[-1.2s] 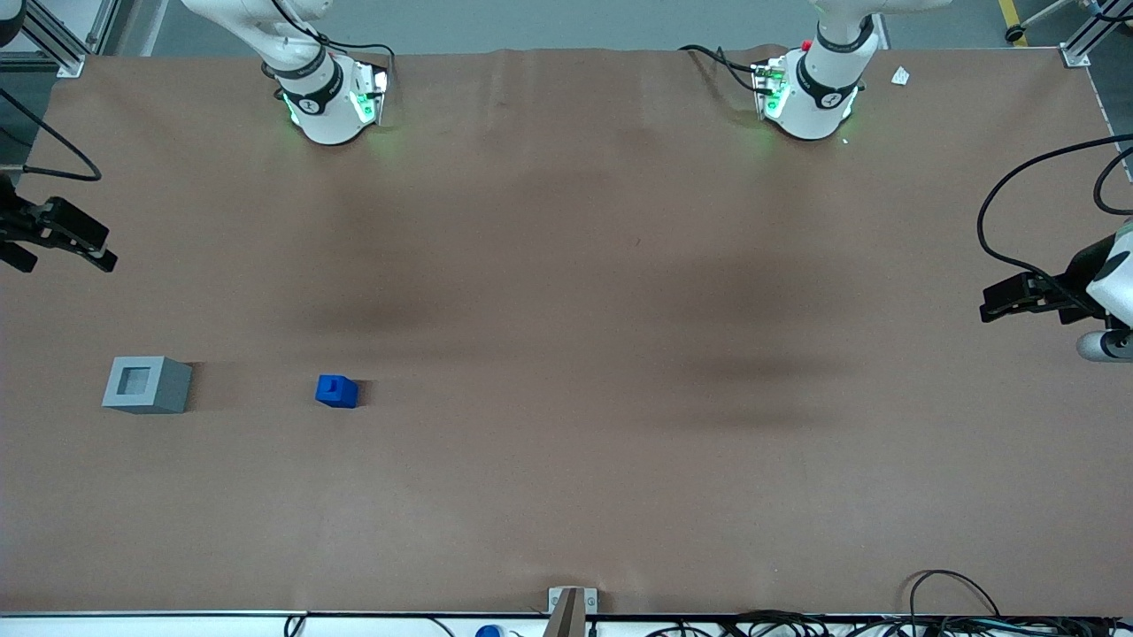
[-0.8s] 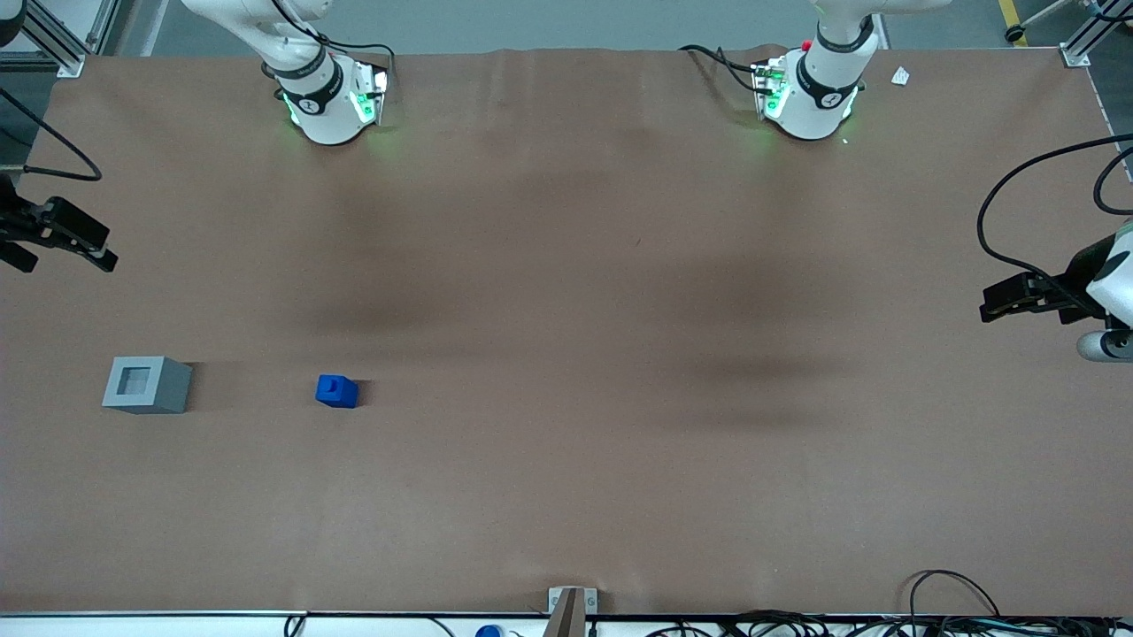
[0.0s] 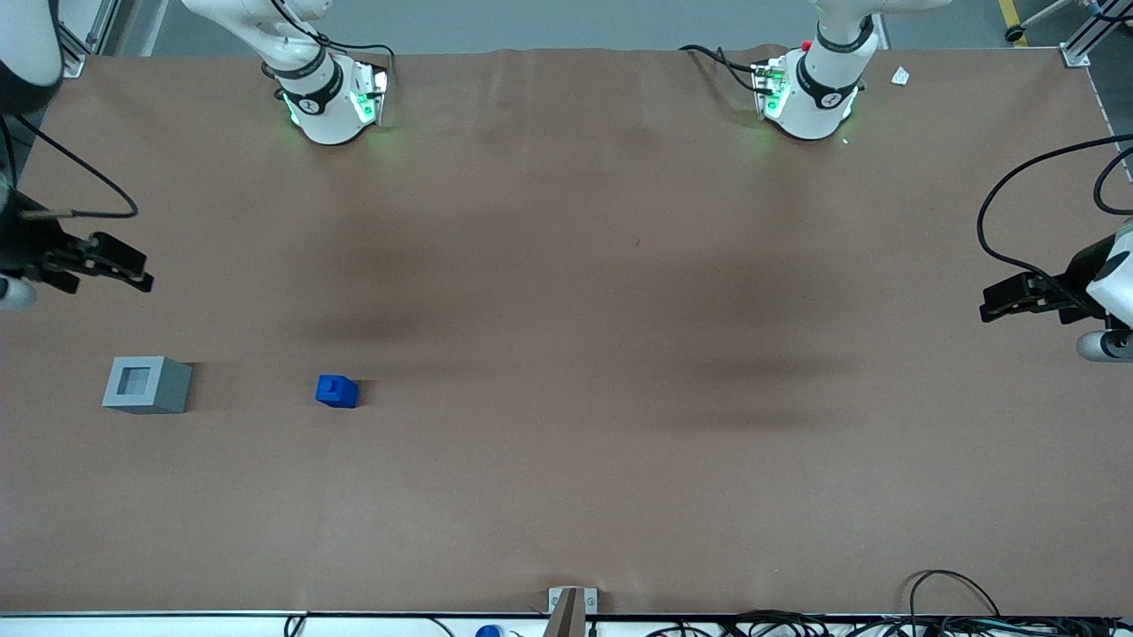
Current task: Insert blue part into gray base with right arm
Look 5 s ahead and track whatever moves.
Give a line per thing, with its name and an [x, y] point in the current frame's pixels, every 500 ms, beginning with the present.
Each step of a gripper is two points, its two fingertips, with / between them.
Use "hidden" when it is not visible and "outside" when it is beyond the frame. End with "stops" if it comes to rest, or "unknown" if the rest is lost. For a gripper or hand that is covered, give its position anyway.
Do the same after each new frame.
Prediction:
blue part: [336, 391] [336, 391] [336, 391] [336, 391] [336, 391] [337, 392] [337, 394] [290, 398] [228, 402] [178, 400] [139, 392]
gripper: [82, 289]/[149, 287] [163, 343]/[222, 342] [237, 374]/[292, 376] [282, 394]/[331, 397] [308, 394]/[355, 397] [312, 394]/[353, 396] [319, 395]/[344, 396] [293, 401]/[319, 403] [210, 408]/[238, 412] [148, 402]/[177, 405] [112, 395]/[141, 397]

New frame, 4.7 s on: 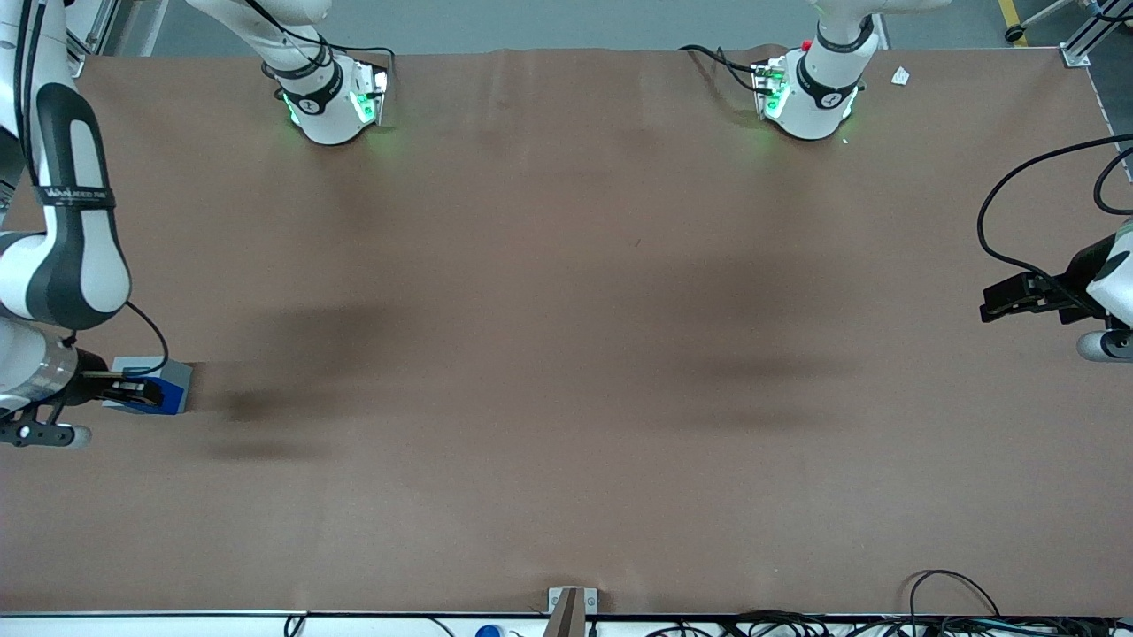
blue part: [158, 396] [122, 387] [112, 383] [103, 379] [111, 377] [119, 375] stops
gripper: [130, 399]/[159, 401] [93, 390]/[121, 391] [71, 384]/[99, 384] [77, 383]/[104, 382] [87, 383]/[114, 383] [93, 379]/[119, 379] [95, 379]/[121, 378] [97, 381]/[123, 380] [101, 380]/[127, 380] [89, 381]/[130, 380] [57, 389]/[112, 387]

